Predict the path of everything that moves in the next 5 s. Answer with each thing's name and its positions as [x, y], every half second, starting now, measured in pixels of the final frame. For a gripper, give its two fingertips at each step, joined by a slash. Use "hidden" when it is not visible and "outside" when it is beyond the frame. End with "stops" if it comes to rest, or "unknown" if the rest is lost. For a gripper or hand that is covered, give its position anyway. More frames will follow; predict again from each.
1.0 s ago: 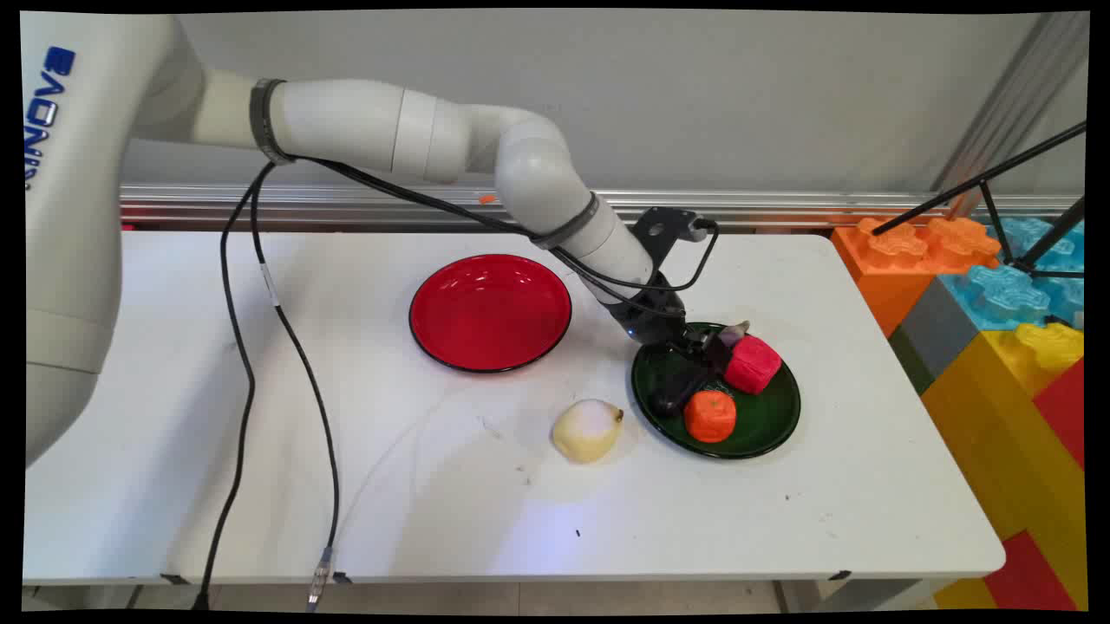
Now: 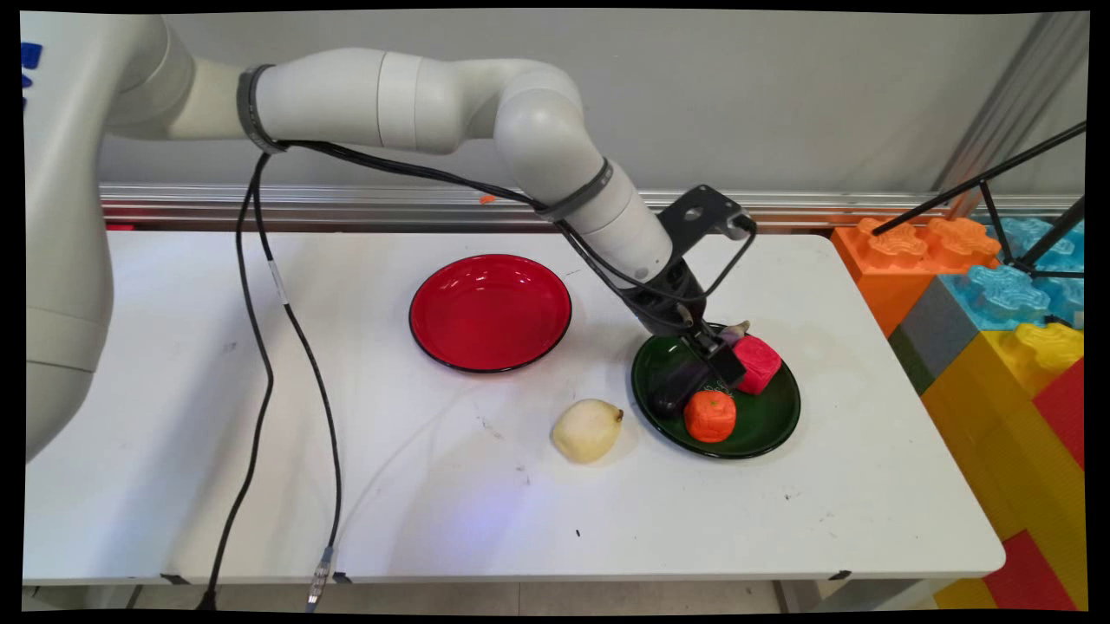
orange mandarin: [709, 416] [709, 416] [709, 416] [709, 416] [709, 416] [711, 418] [712, 417] [726, 400] [691, 373] [654, 347] [579, 358]
black robot gripper: [737, 380]/[728, 343] [722, 402]/[714, 363] [711, 425]/[704, 381] [710, 433]/[704, 388] [711, 439]/[706, 393] [711, 432]/[708, 399] [712, 431]/[708, 400] [731, 412]/[723, 381] [693, 384]/[693, 354] [652, 358]/[659, 328] [574, 370]/[584, 340]

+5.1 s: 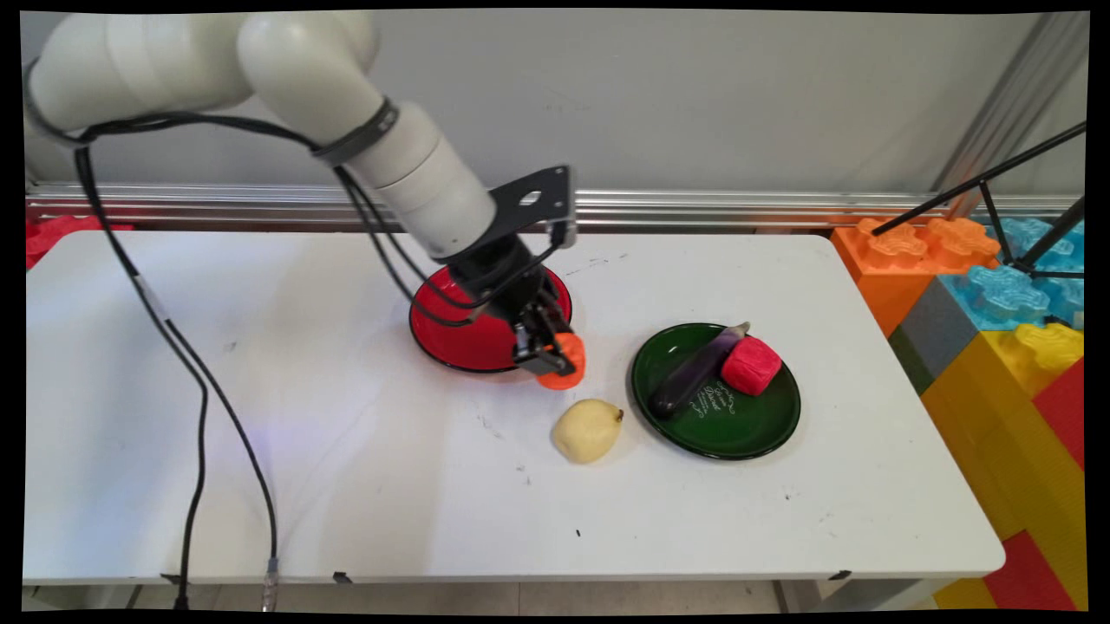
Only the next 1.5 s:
orange mandarin: [558, 361] [518, 378] [512, 392] [510, 406]
black robot gripper: [553, 373]/[564, 343] [511, 391]/[521, 361] [505, 405]/[517, 373] [501, 420]/[514, 385]

